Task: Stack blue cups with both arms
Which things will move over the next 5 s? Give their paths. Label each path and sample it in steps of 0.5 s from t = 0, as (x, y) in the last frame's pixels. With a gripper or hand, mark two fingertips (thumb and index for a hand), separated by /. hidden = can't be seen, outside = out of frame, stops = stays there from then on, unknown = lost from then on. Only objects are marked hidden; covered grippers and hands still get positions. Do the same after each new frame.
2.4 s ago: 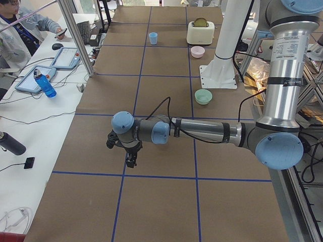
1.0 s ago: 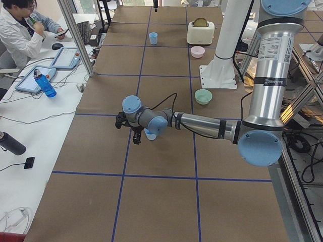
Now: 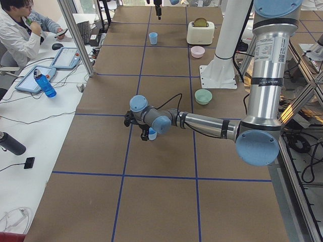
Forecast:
light blue cup: (151, 133) (151, 133) (150, 127) (150, 121) (151, 101) (153, 83) (155, 76) (155, 74) stops
hand on the left: (31, 24)/(32, 21) (29, 26)/(29, 24) (30, 25)/(30, 22) (32, 23)/(31, 20) (33, 20)/(35, 16) (33, 21)/(37, 17) (26, 33)/(30, 30) (30, 32)/(34, 29) (33, 30)/(39, 29) (36, 29)/(40, 28) (38, 28)/(42, 27)
robot's left gripper: (147, 139)/(150, 127) (150, 139)/(152, 129) (152, 135)/(152, 133) (150, 126)/(150, 126) (148, 101)/(148, 101) (155, 85)/(155, 85) (156, 79)/(156, 79) (156, 76)/(156, 76) stops
robot's right gripper: (159, 19)/(157, 15) (159, 21)/(157, 17) (158, 22)/(156, 18) (157, 23)/(155, 19) (157, 25)/(155, 22) (156, 29)/(154, 25) (154, 32)/(153, 28) (153, 33)/(151, 29) (151, 34)/(150, 31) stops

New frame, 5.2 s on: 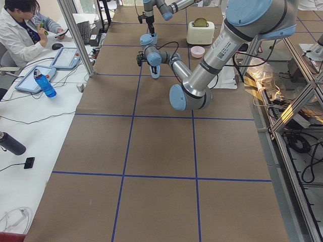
light blue cup: (153, 38) (153, 38) (152, 39) (150, 39) (150, 42) (151, 48) (155, 54) (157, 58) (157, 61) (157, 63) (155, 63)
hand on the left: (39, 27)/(43, 26) (39, 27)/(43, 27) (40, 27)/(45, 27) (41, 27)/(46, 28) (42, 27)/(48, 28) stops
robot's left gripper: (156, 74)/(156, 73) (155, 75)/(155, 68) (150, 74)/(149, 65) (144, 80)/(144, 70) (139, 92)/(142, 82) (138, 104)/(143, 94) (137, 114)/(142, 103) (137, 116)/(142, 105) stops
robot's right gripper: (153, 37)/(151, 33) (153, 37)/(152, 35) (152, 36)/(152, 35) (149, 34)/(149, 34) (149, 38)/(149, 38) (151, 45)/(151, 45) (154, 51)/(154, 51) (158, 56)/(158, 55) (159, 58)/(159, 58) (157, 59)/(157, 59) (154, 59)/(154, 59)

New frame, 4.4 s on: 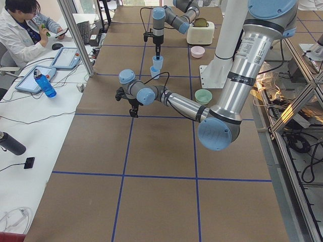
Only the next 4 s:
light blue cup: (157, 63) (156, 63) (154, 63) (154, 65) (155, 69) stops
robot's left gripper: (137, 117)/(142, 106) (137, 117)/(142, 106) (137, 117)/(142, 106) (137, 117)/(142, 106) (137, 117)/(142, 106) (135, 117)/(140, 106) (128, 119)/(134, 107) (116, 129)/(124, 116) (116, 145)/(124, 130)
robot's right gripper: (158, 59)/(158, 59) (155, 59)/(155, 59) (153, 60)/(153, 60) (153, 60)/(153, 60) (153, 62)/(153, 57) (149, 56)/(149, 50) (139, 34)/(140, 30) (139, 21)/(140, 16) (147, 10)/(149, 5)

